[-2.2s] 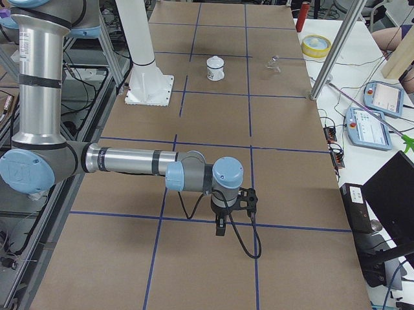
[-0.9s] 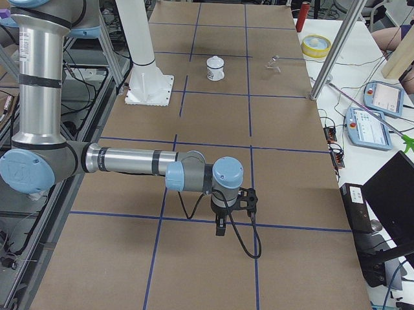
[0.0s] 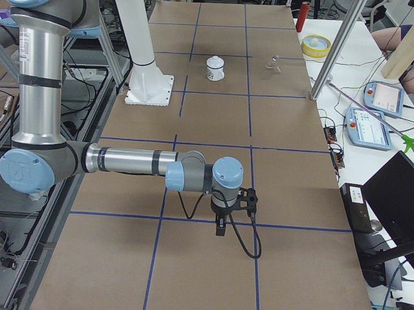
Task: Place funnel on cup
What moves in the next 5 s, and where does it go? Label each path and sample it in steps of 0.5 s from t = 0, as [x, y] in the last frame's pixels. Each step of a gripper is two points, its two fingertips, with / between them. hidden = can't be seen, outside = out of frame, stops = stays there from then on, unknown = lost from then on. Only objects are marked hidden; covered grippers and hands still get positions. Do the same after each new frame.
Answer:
white cup lid: [215, 61] [215, 61] [215, 61] [215, 61] [215, 61] [215, 61] [215, 61] [215, 58] [217, 49] [218, 44] [220, 50]
robot's left gripper: [238, 1]/[237, 7] [235, 19]/[237, 24] [228, 36]/[230, 42] [217, 48]/[219, 55] [214, 54]/[217, 61] [214, 57]/[216, 62] [214, 58]/[216, 63] [215, 56]/[216, 59] [219, 42]/[220, 44] [216, 41]/[217, 44] [219, 51]/[220, 54]

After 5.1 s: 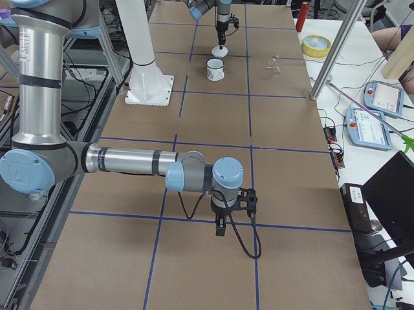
white cup lid: [220, 51] [217, 54] [214, 57] stops
robot's left gripper: [219, 52]/[220, 55] [214, 55]/[215, 58] [214, 51]/[217, 57] [236, 42]/[243, 45] [255, 44]/[264, 42] [261, 46]/[270, 43] [268, 51]/[279, 47] [271, 56]/[282, 50] [272, 59]/[282, 54] [275, 61]/[281, 57] [280, 57]/[280, 57]

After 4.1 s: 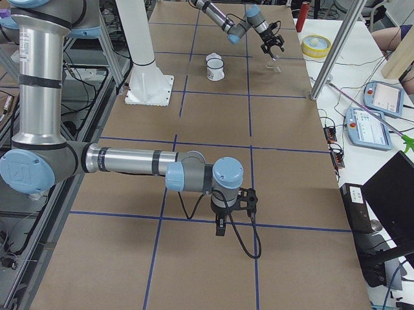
clear glass funnel: [274, 64] [273, 60] [273, 55] [271, 52] [250, 52] [230, 53] [213, 54] [213, 58] [213, 61] stops
robot's left gripper: [272, 60]/[282, 55] [276, 61]/[281, 58] [280, 56]/[280, 56] [272, 43]/[273, 43] [242, 46]/[243, 46] [222, 53]/[223, 54] [222, 58]/[223, 58] [220, 62]/[220, 62] [219, 65]/[220, 65] [219, 64]/[221, 65] [223, 51]/[233, 56]

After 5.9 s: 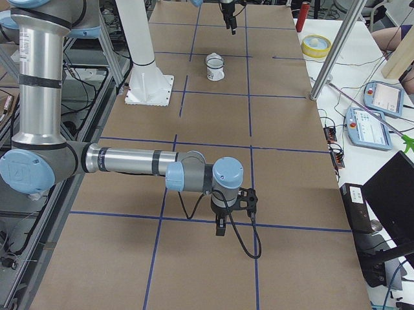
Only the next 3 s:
robot's left gripper: [226, 30]/[230, 35] [230, 13]/[230, 18] outside/[229, 2] outside stops

